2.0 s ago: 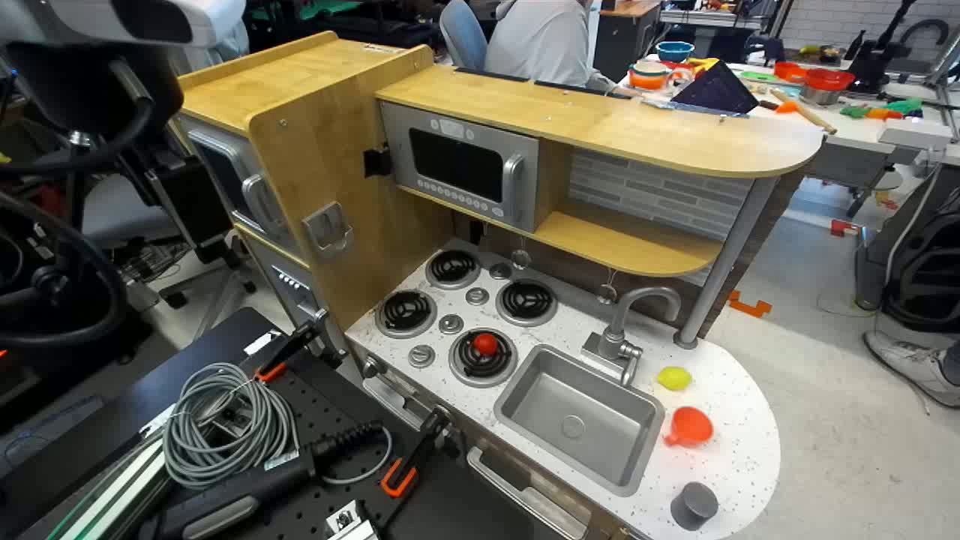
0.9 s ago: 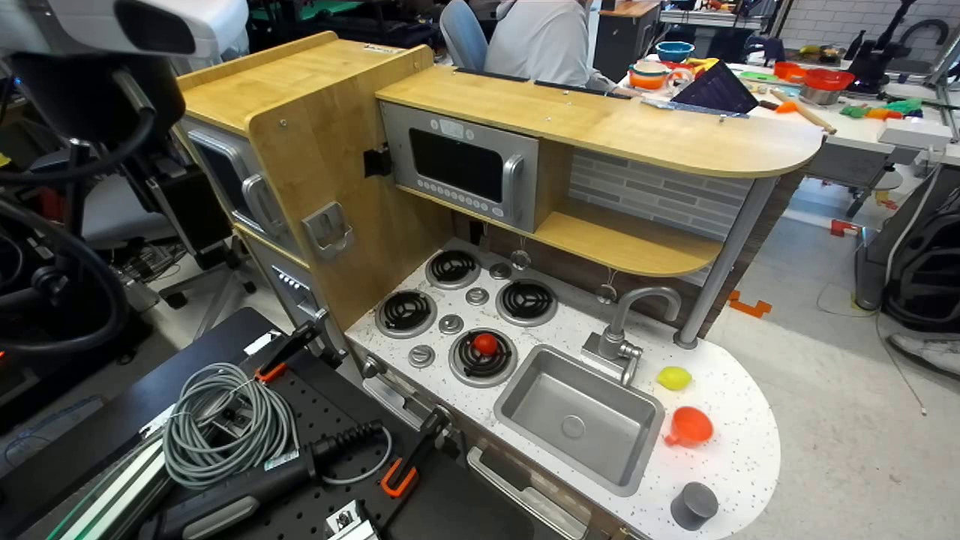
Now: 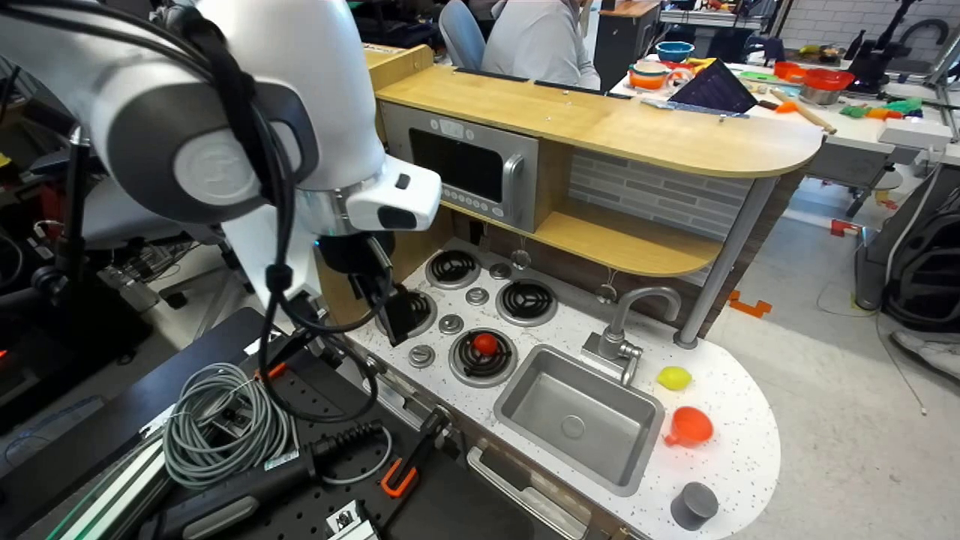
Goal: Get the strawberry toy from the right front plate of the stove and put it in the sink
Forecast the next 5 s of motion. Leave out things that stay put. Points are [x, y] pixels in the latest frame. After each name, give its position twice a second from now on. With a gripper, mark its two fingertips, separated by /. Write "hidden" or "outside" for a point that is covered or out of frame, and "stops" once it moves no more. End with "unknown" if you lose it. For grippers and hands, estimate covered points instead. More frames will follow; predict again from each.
gripper: [400, 339]/[365, 298] [481, 366]/[449, 327] [508, 383]/[474, 349] [513, 387]/[474, 360] [507, 368]/[464, 350] [507, 366]/[464, 350] [505, 363]/[463, 348] [503, 357]/[462, 343] [498, 353]/[474, 346] [497, 353]/[474, 346] [509, 361]/[486, 353]

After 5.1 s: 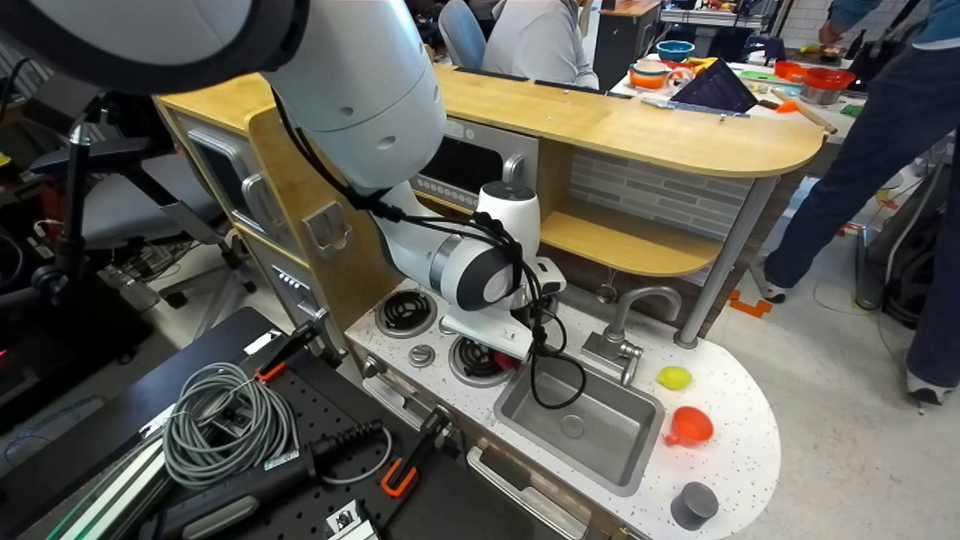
red strawberry toy: [504, 357] [538, 386] [553, 407] [558, 418] [555, 422] [557, 421] [567, 420] stops
gripper: [517, 367]/[493, 358] [553, 399]/[528, 387] [568, 421]/[542, 407] [572, 429]/[547, 415] [564, 438]/[540, 423] [569, 434]/[545, 420] [576, 432]/[552, 419] [587, 433]/[544, 411] [593, 421]/[549, 400] [594, 431]/[549, 405] [590, 405]/[543, 377]

